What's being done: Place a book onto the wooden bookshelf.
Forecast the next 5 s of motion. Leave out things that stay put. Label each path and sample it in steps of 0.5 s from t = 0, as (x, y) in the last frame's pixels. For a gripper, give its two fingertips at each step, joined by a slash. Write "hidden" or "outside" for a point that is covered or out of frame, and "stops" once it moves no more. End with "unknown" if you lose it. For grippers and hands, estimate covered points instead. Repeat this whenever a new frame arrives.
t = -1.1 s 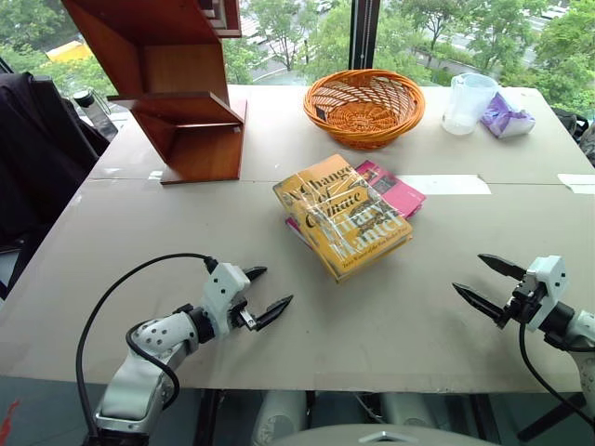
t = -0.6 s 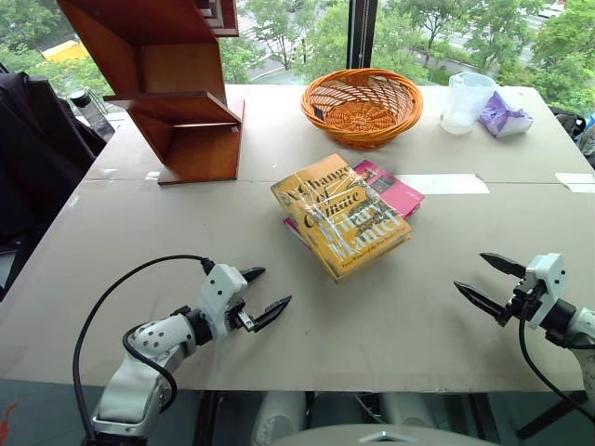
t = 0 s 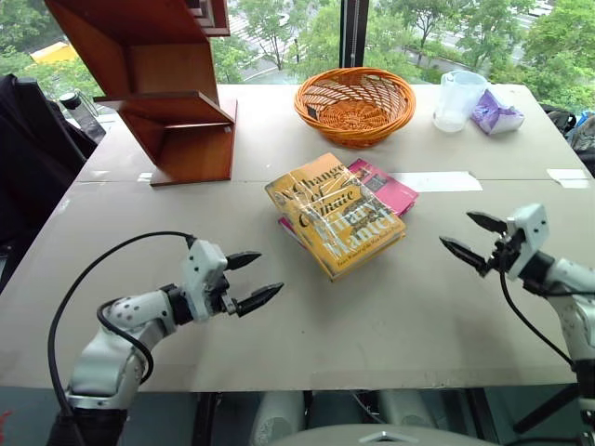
yellow hardcover book: (333, 213) (330, 214) (318, 217) (310, 221) (315, 220) (320, 218) (293, 193) (225, 131) (156, 68) (160, 69) (165, 71)
left gripper: (262, 254)/(284, 283) (232, 229)/(250, 265) (206, 229)/(226, 267) (212, 226)/(235, 257) (250, 230)/(262, 255) (289, 235)/(289, 252) (275, 210)/(271, 225) (204, 136)/(202, 156) (133, 63)/(133, 87) (130, 60)/(130, 83) (129, 58)/(129, 79)
right gripper: (466, 213)/(439, 237) (390, 186)/(388, 192) (361, 196)/(359, 201) (360, 193)/(358, 199) (384, 210)/(378, 237) (409, 227)/(398, 275) (423, 208)/(410, 260) (431, 148)/(418, 194) (440, 89)/(426, 127) (440, 92)/(424, 134) (443, 98)/(424, 142)

